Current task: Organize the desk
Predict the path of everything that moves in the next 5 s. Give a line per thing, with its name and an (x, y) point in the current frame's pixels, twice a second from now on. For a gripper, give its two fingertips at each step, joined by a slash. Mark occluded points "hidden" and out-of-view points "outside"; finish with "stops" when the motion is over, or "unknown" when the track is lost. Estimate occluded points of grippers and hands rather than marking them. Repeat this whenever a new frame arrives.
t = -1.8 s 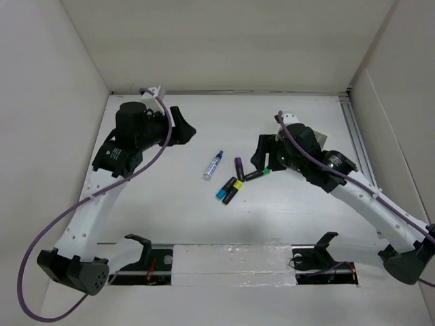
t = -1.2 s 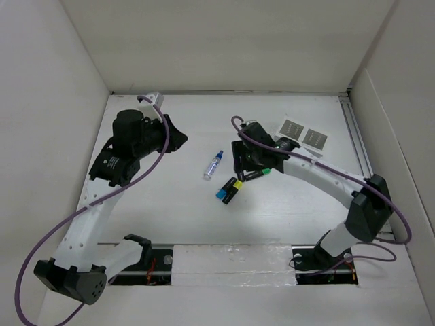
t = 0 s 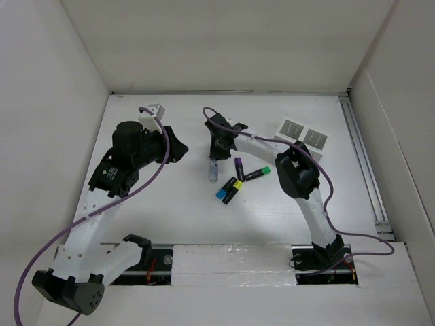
clear spray bottle with blue cap: (214, 167) (246, 127) (288, 107) (300, 118) (296, 126) (287, 133) (293, 133) stops
purple-capped black highlighter: (239, 169) (239, 169) (239, 169) (239, 169) (239, 169) (239, 169) (239, 169) (239, 169) (239, 167) (276, 132) (315, 115)
robot's left gripper: (179, 146)/(187, 147) (180, 146)/(188, 147) (187, 147)/(193, 147) (193, 149)/(199, 148) stops
robot's right gripper: (213, 158)/(217, 159) (212, 127)/(216, 128) (301, 87)/(305, 89) (308, 104)/(312, 106) (305, 104)/(309, 106) (288, 111)/(299, 114) (251, 134)/(254, 134) (234, 166)/(245, 164) (237, 167)/(241, 166) (248, 127)/(253, 127) (324, 110)/(329, 113)

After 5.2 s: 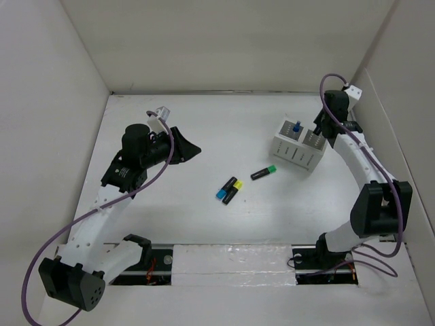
purple-capped black highlighter: (321, 124) (315, 135) hidden hidden (315, 147) (315, 147) (315, 147) (315, 147) (315, 147) hidden (315, 147)
green-capped black highlighter: (263, 173) (263, 173) (263, 173) (263, 173) (263, 173) (263, 173) (262, 173) (263, 173) (259, 174) (290, 135) (323, 129)
robot's left gripper: (194, 149)/(200, 148) (194, 148)/(200, 147) (194, 148)/(200, 148) (195, 149)/(201, 148) (198, 151)/(204, 151) (198, 152)/(204, 152) (197, 151)/(203, 151) (197, 152)/(203, 152) (197, 152)/(203, 152) (198, 143)/(204, 143) (201, 136)/(207, 135)
robot's right gripper: (323, 118)/(328, 121) (317, 127)/(322, 129) (311, 129)/(321, 135) (289, 138)/(289, 138) (259, 173)/(275, 177) (261, 168)/(274, 173) (261, 168)/(269, 172) (261, 170)/(266, 172) (258, 172)/(262, 173) (295, 121)/(300, 124) (327, 121)/(331, 124)

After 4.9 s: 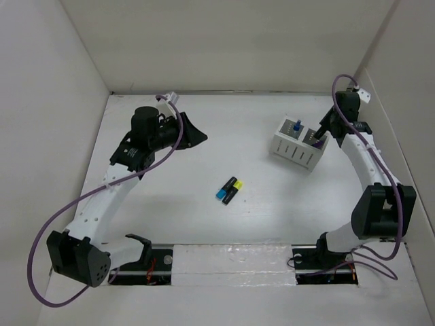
green-capped black highlighter: (324, 128) (317, 134) hidden hidden (309, 139) (309, 139) (309, 139) (309, 139) (309, 139) (309, 139) hidden
yellow-capped black highlighter: (232, 192) (232, 192) (232, 192) (232, 192) (232, 192) (231, 190) (236, 187) (244, 186) (247, 186) (257, 178) (277, 152)
robot's left gripper: (200, 136)/(207, 136) (203, 130)/(209, 130) (202, 130)/(208, 129) (203, 145)/(209, 144) stops
robot's right gripper: (327, 121)/(331, 123) (322, 125)/(327, 127) (309, 125)/(323, 132) (265, 154)/(265, 154) (228, 195)/(240, 193) (225, 193)/(236, 192) (233, 187)/(243, 187) (237, 186)/(252, 186) (244, 179)/(254, 179) (251, 182)/(256, 182) (267, 153)/(272, 154)

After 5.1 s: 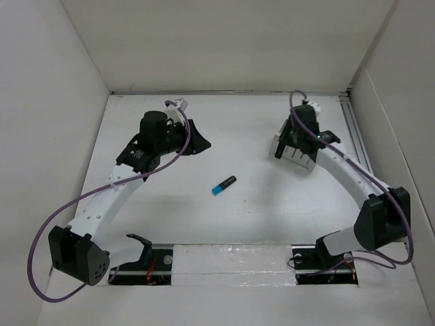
yellow-capped black highlighter: (282, 145) (321, 130) (323, 131) (319, 134) hidden (317, 148) stops
blue-capped black highlighter: (224, 185) (224, 185) (224, 185) (224, 185) (224, 185) (224, 185) (224, 185) (223, 184) (223, 184) (228, 186) (250, 167)
robot's left gripper: (204, 144)/(210, 144) (206, 136)/(212, 136) (205, 130)/(212, 130) (204, 130)/(211, 130) (201, 129)/(208, 130) (193, 131)/(200, 131) (191, 137)/(198, 137) (191, 138)/(198, 139) (188, 138)/(195, 138) (187, 134)/(194, 135) (189, 134)/(197, 135)
robot's right gripper: (281, 137)/(286, 139) (331, 121)/(336, 124) (330, 119)/(335, 122) (321, 124)/(331, 128) (321, 127)/(321, 127) (235, 173)/(249, 173) (220, 181)/(236, 182) (216, 175)/(229, 176) (217, 175)/(226, 174) (226, 179)/(230, 178) (242, 152)/(247, 152)

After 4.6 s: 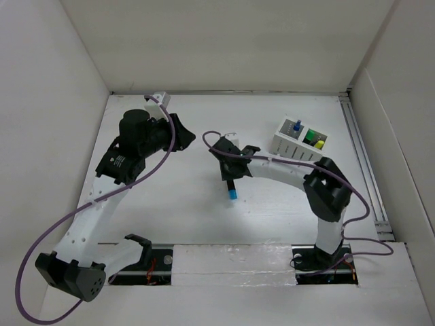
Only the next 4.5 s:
blue-capped black highlighter: (230, 186) (256, 160) (304, 139) (325, 135) (319, 132) (313, 133) (309, 138) hidden hidden hidden
robot's left gripper: (187, 134)/(194, 135) (191, 131)/(198, 131) (198, 123)/(205, 123) (199, 125)/(206, 125) (199, 127)/(206, 127) (199, 126)/(206, 126) (200, 124)/(207, 124) (200, 123)/(207, 123) (200, 122)/(208, 122) (197, 116)/(207, 116)
robot's right gripper: (227, 175)/(231, 174) (253, 146)/(258, 147) (307, 123)/(311, 126) (330, 120)/(335, 122) (324, 116)/(329, 118) (318, 118)/(323, 121) (318, 123)/(322, 126) (309, 120)/(317, 125) (294, 122)/(313, 131) (285, 131)/(307, 138)

